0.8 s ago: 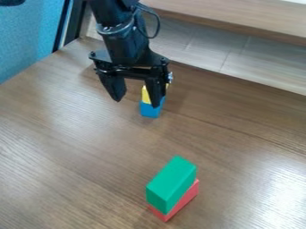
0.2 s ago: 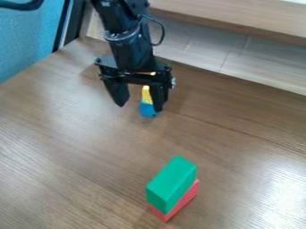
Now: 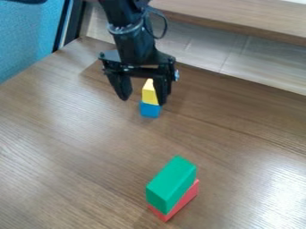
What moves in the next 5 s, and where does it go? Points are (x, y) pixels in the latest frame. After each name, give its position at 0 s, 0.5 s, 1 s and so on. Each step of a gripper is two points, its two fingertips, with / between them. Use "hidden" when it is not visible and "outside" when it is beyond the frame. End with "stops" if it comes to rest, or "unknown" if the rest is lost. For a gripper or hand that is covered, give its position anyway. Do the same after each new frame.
yellow block: (156, 87) (156, 87) (156, 87) (156, 87) (156, 87) (157, 87) (148, 97) (125, 122) (103, 148) (93, 160) (84, 173)
black robot gripper: (125, 100)/(162, 105) (122, 87)/(158, 90) (126, 87)/(161, 88) (130, 86)/(164, 87) (136, 88)/(166, 89) (142, 90)/(168, 91) (135, 101)/(160, 102) (110, 124)/(135, 129) (85, 148)/(111, 156) (76, 161)/(104, 170) (66, 174)/(97, 185)

